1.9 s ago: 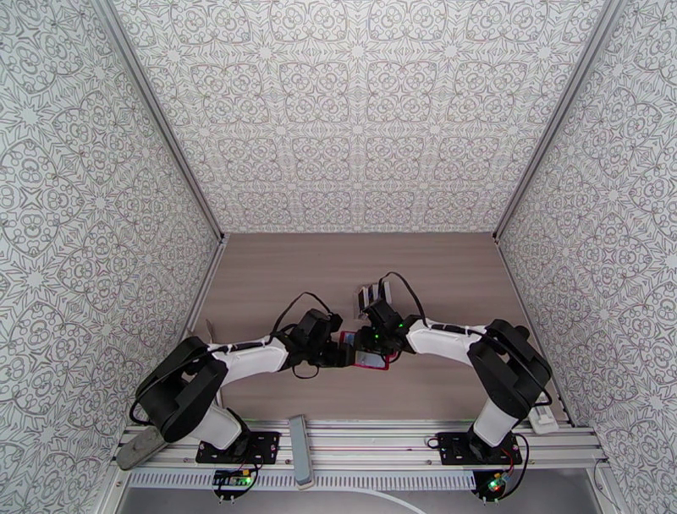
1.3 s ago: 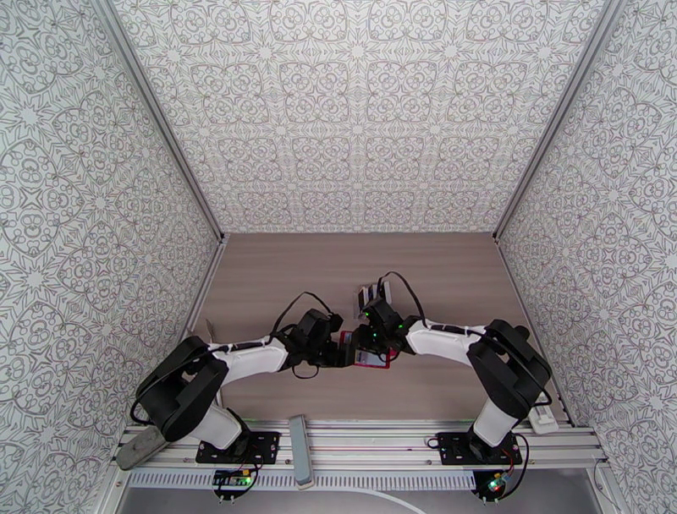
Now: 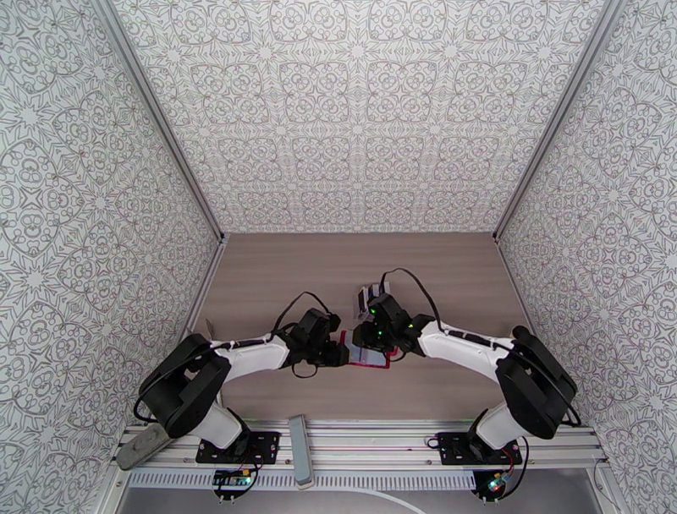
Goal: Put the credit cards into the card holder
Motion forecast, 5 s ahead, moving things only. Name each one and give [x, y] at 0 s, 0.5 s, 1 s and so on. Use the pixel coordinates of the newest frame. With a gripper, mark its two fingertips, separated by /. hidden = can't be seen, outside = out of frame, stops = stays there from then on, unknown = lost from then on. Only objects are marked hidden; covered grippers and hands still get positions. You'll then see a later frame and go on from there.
left gripper: [349, 352]/[349, 357] [349, 349]/[349, 354] [353, 335]/[353, 340] [359, 311]/[359, 316] [364, 296]/[364, 301] [363, 294]/[363, 300] [362, 299]/[362, 304] stops
right gripper: [353, 336]/[353, 342] [356, 334]/[356, 339] [361, 327]/[361, 332] [364, 317]/[364, 322] [364, 307]/[364, 313] [372, 297]/[372, 303] [379, 293]/[381, 299] [374, 295]/[378, 300] [375, 296]/[380, 300] [375, 300]/[380, 302] [374, 302]/[380, 303]

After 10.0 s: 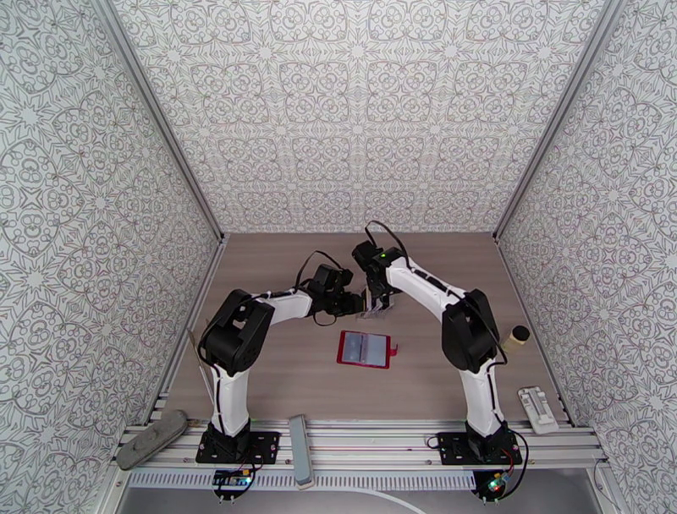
right gripper: [376, 297]/[382, 297] [379, 294]/[386, 294] [381, 293]/[388, 293] [381, 293]/[388, 293] [379, 291]/[388, 291] [377, 292]/[387, 292] [377, 293]/[386, 293] [379, 296]/[387, 296] [381, 297]/[387, 297] [384, 297]/[387, 297] [389, 290]/[392, 290]

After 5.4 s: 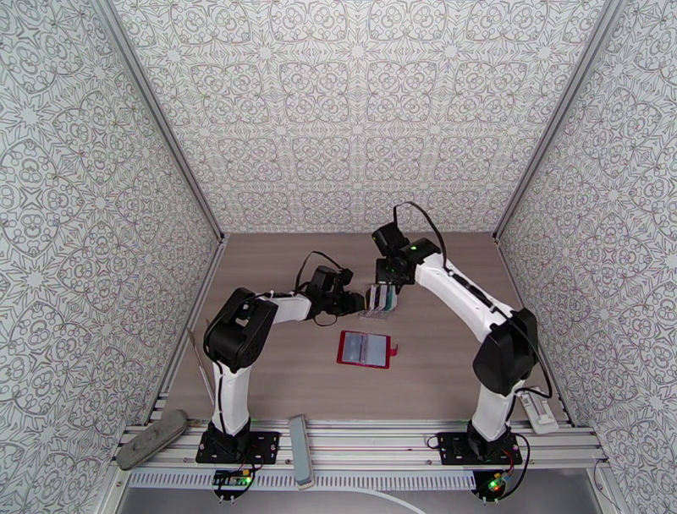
black credit card: [398, 284] [396, 284] [391, 306] [379, 322] [371, 337] [367, 343] [369, 346] stops
left gripper: [366, 301]/[366, 307] [366, 301]/[366, 307] [367, 302]/[367, 308] [356, 322]/[356, 327] [350, 333]/[350, 338] [348, 337]/[348, 342] stops
right gripper: [394, 283]/[398, 283] [394, 281]/[397, 283] [391, 301]/[394, 305] [382, 320]/[383, 323] [375, 335]/[376, 338] [371, 341]/[373, 344] [374, 344]/[375, 347] stops

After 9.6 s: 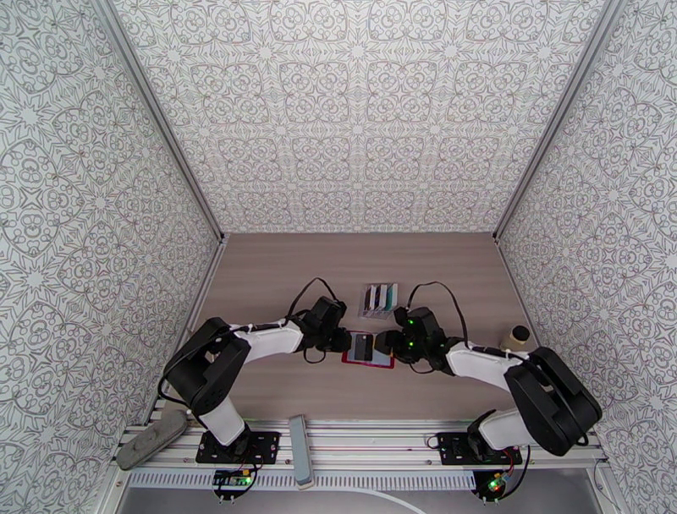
right gripper: [374, 339]/[377, 346] [373, 341]/[374, 346] [366, 343]/[366, 348] [365, 345]/[365, 350] [365, 346]/[365, 351] [364, 347]/[364, 352] [364, 347]/[364, 352] [364, 347]/[364, 352] [362, 347]/[362, 352] [358, 347]/[358, 352] [357, 347]/[357, 352]

